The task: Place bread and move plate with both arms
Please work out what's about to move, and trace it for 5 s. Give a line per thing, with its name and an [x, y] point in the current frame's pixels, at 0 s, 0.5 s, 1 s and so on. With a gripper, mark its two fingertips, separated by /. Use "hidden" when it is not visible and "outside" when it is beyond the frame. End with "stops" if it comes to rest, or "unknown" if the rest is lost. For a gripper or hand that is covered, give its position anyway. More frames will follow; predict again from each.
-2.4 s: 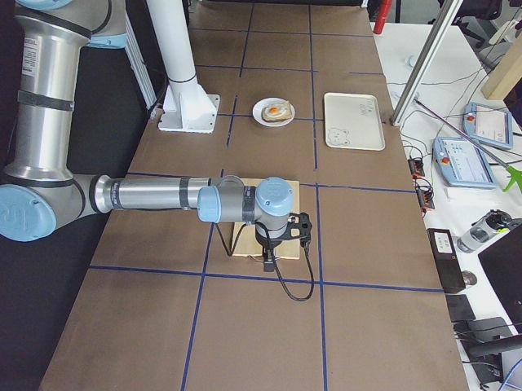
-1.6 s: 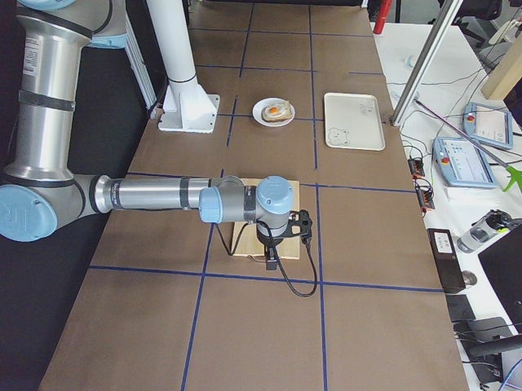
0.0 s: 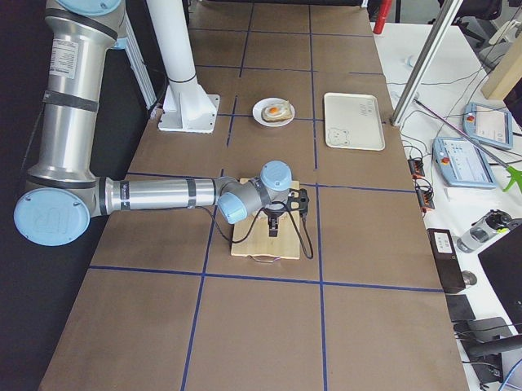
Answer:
bread slice: [274, 208] [274, 208] [274, 208] [274, 206] [275, 193] [276, 180] [283, 137] hidden hidden hidden [278, 109]
robot's right gripper: [273, 210]/[273, 232] [274, 205]/[272, 224] [275, 209]/[274, 227] [276, 210]/[275, 218] [274, 212]/[274, 213] [276, 187]/[276, 187] [282, 136]/[282, 136] [281, 107]/[281, 107] [283, 101]/[283, 102] [283, 105]/[283, 106] [282, 109]/[282, 109]

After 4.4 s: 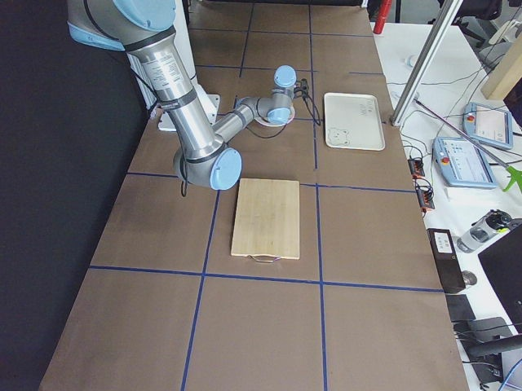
robot's left gripper: outside outside outside outside/[292, 0] [292, 25]/[294, 27] [288, 49]/[291, 50] [279, 74]/[284, 74] [274, 90]/[278, 87] [273, 94]/[276, 89] [271, 98]/[274, 94] [271, 100]/[274, 97]
robot's right gripper: [283, 104]/[283, 105] [283, 108]/[283, 108] [282, 110]/[282, 111] [283, 104]/[284, 116] [287, 113]/[287, 132] [289, 131]/[287, 150] [288, 137]/[287, 158] stops

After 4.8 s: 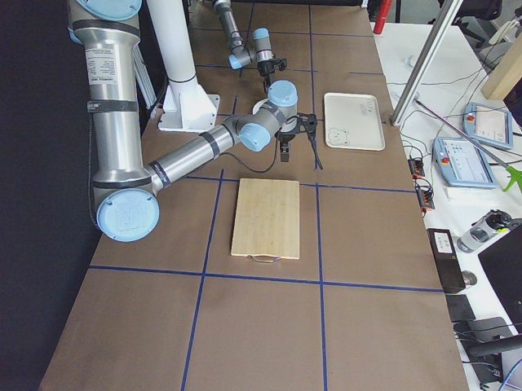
bread slice: hidden hidden hidden hidden hidden hidden hidden hidden [326, 98] [350, 105] [351, 107]
white plate with egg toast: [273, 112] [273, 112] [273, 112] [273, 112] [273, 112] [273, 111] [284, 107] [301, 102] [323, 103] [346, 110] [348, 111]
robot's left gripper: [271, 99]/[274, 96] [271, 102]/[274, 99] [271, 103]/[273, 101] [271, 103]/[273, 101] [270, 104]/[272, 102] [271, 102]/[271, 102] [271, 99]/[271, 99] [285, 92]/[285, 92] [318, 93]/[318, 93] [336, 101]/[337, 100] [338, 104]/[339, 104]
robot's right gripper: [287, 139]/[286, 160] [287, 139]/[286, 160] [286, 139]/[285, 160] [286, 140]/[285, 160] [285, 141]/[284, 162] [285, 141]/[284, 162] [285, 141]/[284, 161] [285, 141]/[284, 162] [277, 148]/[276, 169] [272, 151]/[271, 173] [272, 152]/[271, 174]

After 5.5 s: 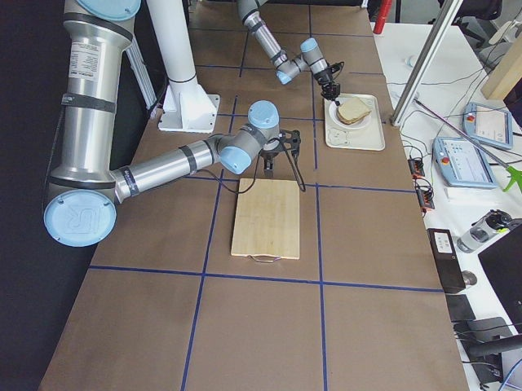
robot's left gripper: [338, 105]/[339, 105] [335, 105]/[341, 102] [328, 96]/[334, 91] [322, 79]/[326, 75] [326, 38]/[328, 43] [322, 6]/[319, 16] outside outside outside outside outside
robot's right gripper: [272, 153]/[271, 174] [272, 152]/[271, 174] [272, 152]/[271, 174] [274, 155]/[273, 177] [278, 164]/[276, 187] [277, 192]/[273, 217] [265, 234]/[263, 261] [256, 249]/[256, 278] [268, 248]/[269, 278] [273, 244]/[275, 273] [273, 244]/[275, 272]

